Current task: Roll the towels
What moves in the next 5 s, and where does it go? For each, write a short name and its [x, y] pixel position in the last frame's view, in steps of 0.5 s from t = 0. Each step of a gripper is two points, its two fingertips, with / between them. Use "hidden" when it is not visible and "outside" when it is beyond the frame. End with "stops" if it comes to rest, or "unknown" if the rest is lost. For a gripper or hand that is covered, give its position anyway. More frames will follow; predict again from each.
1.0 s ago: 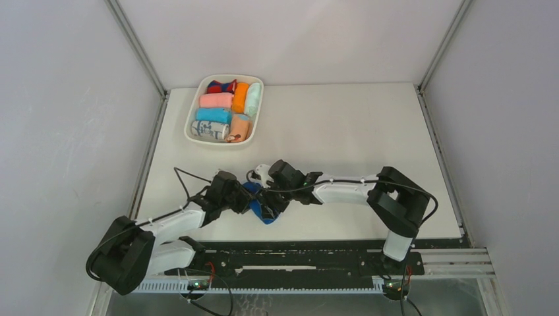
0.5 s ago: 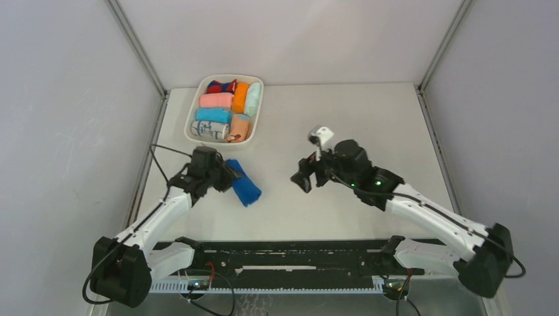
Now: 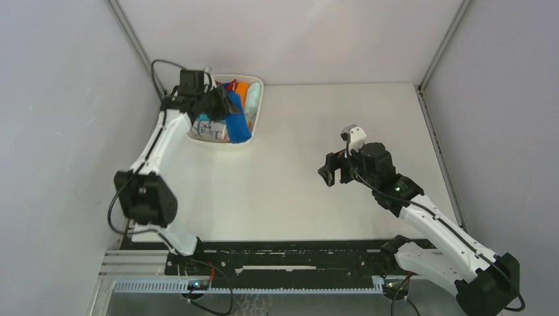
robot's left gripper: [234, 115]/[239, 112] [248, 111]/[253, 109] [242, 123]/[247, 122] [239, 124]/[247, 124] [240, 123]/[250, 125] [235, 120]/[250, 122] [232, 119]/[249, 120] [236, 130]/[248, 130] [237, 134]/[248, 133] [231, 127]/[250, 124] [185, 137]/[212, 128]
robot's right gripper: [320, 170]/[340, 161] [321, 170]/[341, 162] [320, 172]/[339, 164] [319, 174]/[337, 166] [318, 176]/[335, 168] [318, 176]/[335, 168] [317, 176]/[334, 168] [317, 176]/[333, 168] [317, 176]/[333, 168] [321, 173]/[339, 164] [346, 158]/[372, 152]

